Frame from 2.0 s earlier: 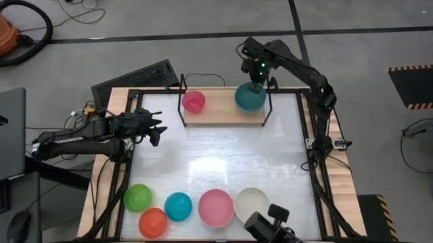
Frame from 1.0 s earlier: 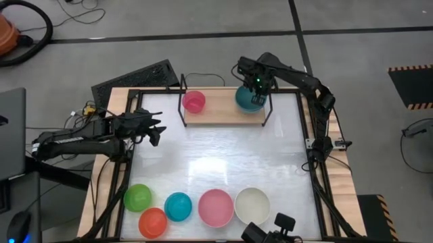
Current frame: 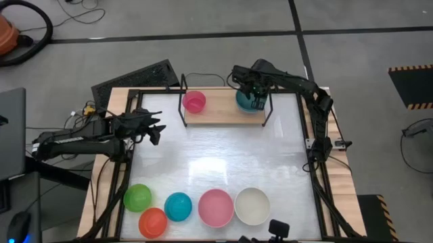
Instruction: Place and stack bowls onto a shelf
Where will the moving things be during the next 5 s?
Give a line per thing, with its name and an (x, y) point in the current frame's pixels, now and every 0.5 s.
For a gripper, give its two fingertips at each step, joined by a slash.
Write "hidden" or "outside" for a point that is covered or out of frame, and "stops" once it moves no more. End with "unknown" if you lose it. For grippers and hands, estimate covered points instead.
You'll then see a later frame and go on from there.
robot's left gripper: (161, 120)/(166, 126) (161, 120)/(166, 126) (161, 120)/(165, 126) (161, 120)/(165, 126) (160, 120)/(165, 125) (160, 120)/(165, 126) (160, 120)/(165, 125) (159, 121)/(164, 126) (167, 135)/(168, 142) (160, 152)/(161, 158) (167, 138)/(169, 144)
robot's right gripper: (265, 95)/(265, 95) (265, 94)/(265, 94) (265, 95)/(265, 95) (264, 95)/(264, 95) (260, 99)/(260, 99) (260, 95)/(260, 95) (262, 94)/(262, 94) (261, 99)/(261, 99) (254, 94)/(254, 92) (237, 123)/(238, 120) (253, 167)/(256, 159)

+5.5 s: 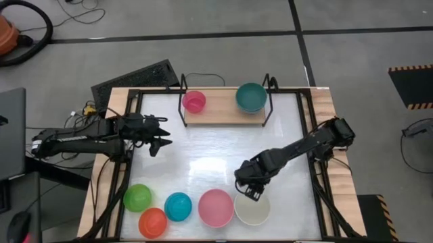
large white bowl: (252, 206) (253, 204) (253, 201) (251, 163) (248, 110) (248, 93) (251, 94) stops
robot's right gripper: (257, 189)/(261, 180) (259, 193)/(262, 184) (260, 188)/(260, 188) (259, 167)/(259, 167) (255, 93)/(255, 93) (253, 82)/(254, 81) (258, 83)/(258, 83) (256, 87)/(257, 87) (256, 89)/(258, 87) (250, 76)/(254, 71) (231, 112)/(233, 108)

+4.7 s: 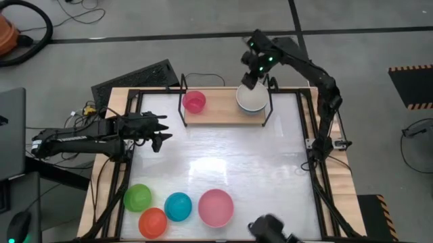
large pink bowl: (216, 208) (216, 208) (216, 208) (216, 208) (216, 208) (216, 207) (218, 203) (220, 198) (221, 192) (219, 179) (228, 147)
robot's right gripper: (243, 84)/(245, 81) (225, 134)/(226, 129) (218, 175)/(220, 167) (220, 189)/(224, 178) (220, 186)/(222, 176) (222, 195)/(224, 185) (224, 193)/(225, 183) (221, 184)/(220, 174) (213, 180)/(212, 173) (216, 171)/(216, 170) (226, 110)/(226, 110)

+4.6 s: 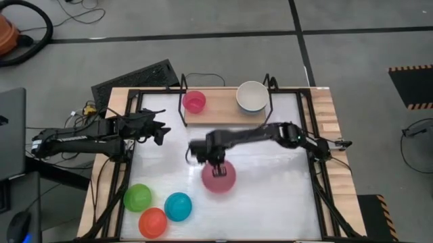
large pink bowl: (219, 176) (230, 139) (242, 102) (248, 89) (251, 91) stops
small green bowl: (138, 198) (138, 198) (138, 198) (138, 198) (138, 198) (138, 198) (138, 198) (138, 198) (138, 198) (148, 193) (180, 173)
robot's left gripper: (166, 124)/(170, 128) (164, 125)/(169, 129) (164, 125)/(169, 128) (163, 126)/(168, 130) (163, 126)/(168, 130) (163, 127)/(168, 131) (163, 149)/(165, 155) (149, 186)/(151, 189) (138, 210)/(138, 210) (148, 205)/(148, 205) (189, 162)/(189, 162)
robot's right gripper: (216, 163)/(216, 163) (234, 94)/(234, 93) (253, 76)/(253, 76) (258, 82)/(258, 82) (260, 84)/(260, 84) (261, 85)/(263, 83) (257, 76)/(261, 72) (250, 93)/(252, 88) (249, 95)/(252, 89) (247, 93)/(249, 87) (246, 97)/(248, 90)

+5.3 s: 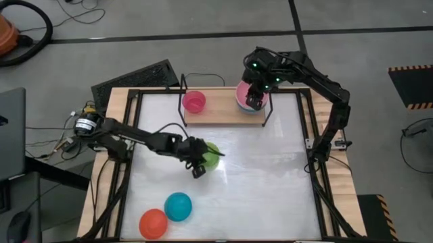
small green bowl: (206, 156) (207, 155) (207, 155) (207, 155) (209, 154) (212, 150) (214, 148) (214, 148) (216, 147) (214, 135) (206, 115)
small orange bowl: (154, 223) (154, 223) (154, 221) (161, 207) (181, 186) (199, 171) stops
small blue bowl: (178, 207) (178, 207) (180, 205) (189, 200) (201, 197) (205, 198) stops
robot's left gripper: (206, 162)/(206, 162) (150, 212)/(150, 212) (150, 225)/(150, 225) (174, 205)/(174, 205) (189, 182)/(189, 182) (209, 170)/(209, 170) (181, 168)/(181, 168) (158, 145)/(159, 148) (156, 137)/(158, 142) (156, 141)/(158, 146) (153, 137)/(155, 142)
robot's right gripper: (246, 97)/(248, 91) (246, 97)/(248, 91) (244, 96)/(246, 89) (243, 96)/(245, 90) (246, 99)/(248, 93) (245, 98)/(248, 93) (232, 126)/(235, 119) (224, 137)/(230, 131) (222, 142)/(228, 136) (226, 143)/(226, 142) (214, 106)/(215, 105)

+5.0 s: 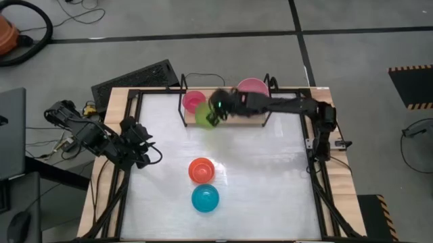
small green bowl: (206, 115) (201, 105) (197, 95) (198, 95) (202, 99) (203, 101) stops
small orange bowl: (202, 171) (202, 171) (202, 171) (202, 171) (202, 171) (202, 171) (202, 171) (202, 171) (202, 167) (203, 162) (204, 159)
small magenta bowl: (194, 102) (194, 102) (194, 102) (197, 102) (201, 102) stops
robot's right gripper: (214, 106)/(215, 105) (206, 84)/(207, 83) (203, 87)/(203, 87) (201, 92)/(201, 92) (209, 94)/(209, 94) (209, 95)/(211, 94) (211, 94)/(216, 90) (203, 152)/(204, 145) (204, 161)/(205, 154) (205, 156)/(205, 155) (206, 132)/(206, 131)

